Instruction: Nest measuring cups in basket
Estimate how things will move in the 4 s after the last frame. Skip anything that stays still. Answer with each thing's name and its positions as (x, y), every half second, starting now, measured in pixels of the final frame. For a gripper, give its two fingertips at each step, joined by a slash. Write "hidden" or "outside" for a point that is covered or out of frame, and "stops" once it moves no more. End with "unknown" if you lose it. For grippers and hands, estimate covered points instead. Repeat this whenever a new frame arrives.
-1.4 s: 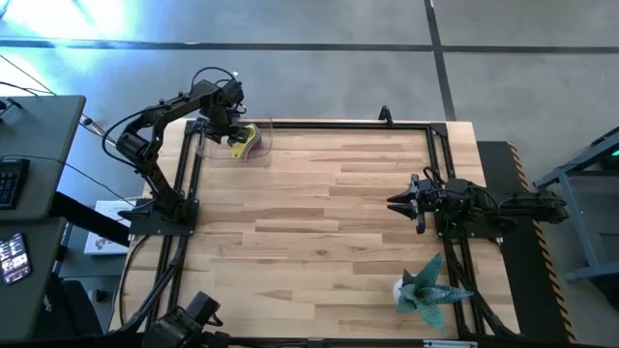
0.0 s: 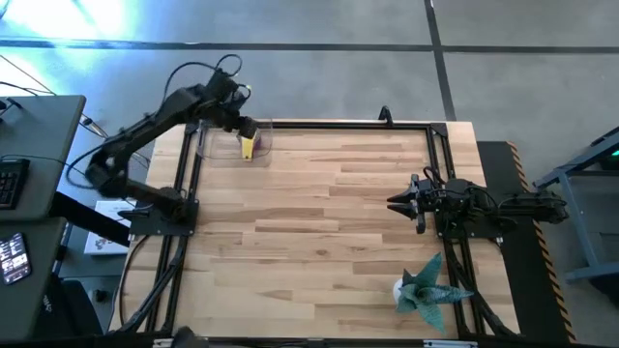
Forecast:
robot's left gripper: (243, 129)/(252, 133) (262, 158)/(263, 169) (244, 179)/(243, 190) (244, 179)/(245, 189) (244, 171)/(248, 181) stops

